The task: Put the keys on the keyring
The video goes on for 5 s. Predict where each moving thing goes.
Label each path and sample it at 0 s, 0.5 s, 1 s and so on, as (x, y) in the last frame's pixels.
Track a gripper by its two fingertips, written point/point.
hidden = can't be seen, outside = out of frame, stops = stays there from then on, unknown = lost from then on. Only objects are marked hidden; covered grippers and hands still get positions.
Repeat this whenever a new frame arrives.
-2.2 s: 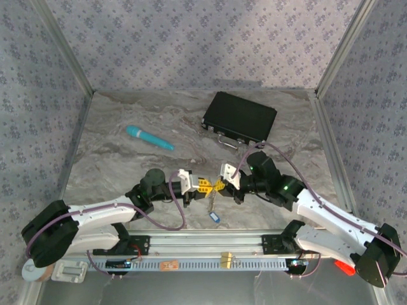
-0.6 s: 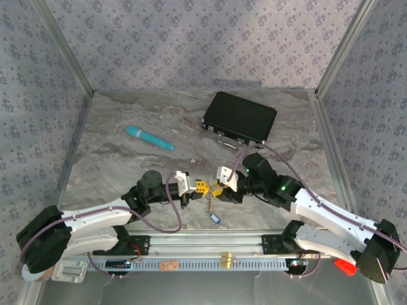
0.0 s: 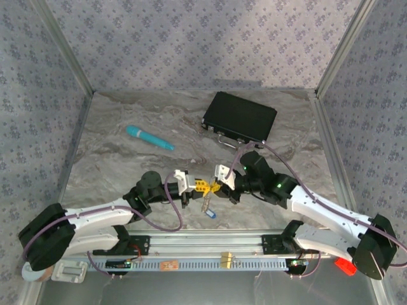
key with blue tag: (210, 213) (213, 214) (211, 214) (211, 212) (211, 210) (212, 210) (212, 210) (212, 210) (212, 211) (213, 212) (201, 207)
robot's left gripper: (210, 187)/(210, 187) (210, 187)/(210, 187) (210, 187)/(210, 187) (209, 185)/(210, 190) (209, 187)/(210, 191) (210, 188)/(210, 188) (209, 188)/(209, 188) (209, 188)/(209, 188) (209, 188)/(209, 188) (208, 189)/(208, 189) (197, 167)/(208, 189)

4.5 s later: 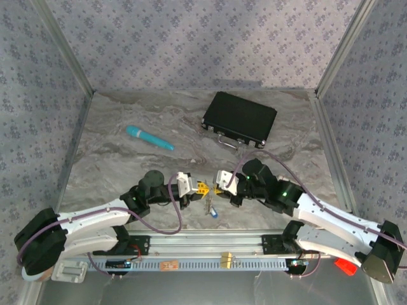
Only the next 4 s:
metal keyring holder plate: (208, 195) (201, 192) (194, 189) (187, 186) (213, 189) stops
key with blue tag: (213, 212) (201, 207) (189, 201) (177, 196) (194, 197) stops
key with yellow tag: (217, 191) hidden hidden hidden hidden (239, 193) stops
robot's left gripper: (208, 189)/(208, 189) (196, 166)/(208, 188) (132, 149)/(157, 150) (125, 156)/(150, 153) (125, 157)/(149, 155) (122, 151)/(146, 150) (116, 149)/(139, 148) (118, 150)/(140, 150) (114, 146)/(135, 144)
robot's right gripper: (215, 189)/(215, 189) (212, 184)/(212, 184) (185, 172)/(185, 172) (211, 182)/(211, 182) (243, 195)/(244, 187) (263, 156)/(278, 150) (267, 155)/(279, 153) (269, 149)/(284, 148) (266, 149)/(286, 147)

